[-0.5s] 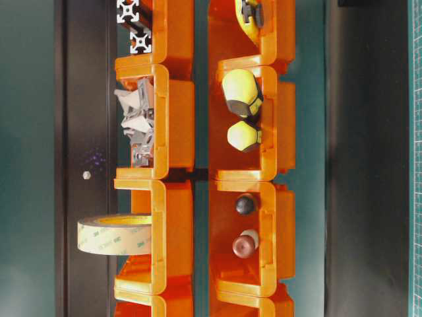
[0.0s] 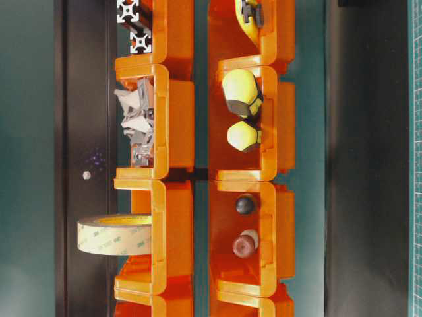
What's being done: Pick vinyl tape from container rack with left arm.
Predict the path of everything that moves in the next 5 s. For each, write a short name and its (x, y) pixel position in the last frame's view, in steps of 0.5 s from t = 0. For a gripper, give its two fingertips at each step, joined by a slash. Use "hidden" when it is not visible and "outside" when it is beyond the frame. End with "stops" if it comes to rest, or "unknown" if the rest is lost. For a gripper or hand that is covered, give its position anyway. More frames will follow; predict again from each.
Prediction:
red vinyl tape roll: hidden hidden hidden hidden hidden (45, 309) (19, 284) (144, 245) (307, 229) (389, 224) hidden
black robot gripper: outside outside outside outside outside outside outside (237, 234)/(252, 247) (318, 235)/(333, 248) (405, 228)/(421, 246) (391, 216)/(420, 256)

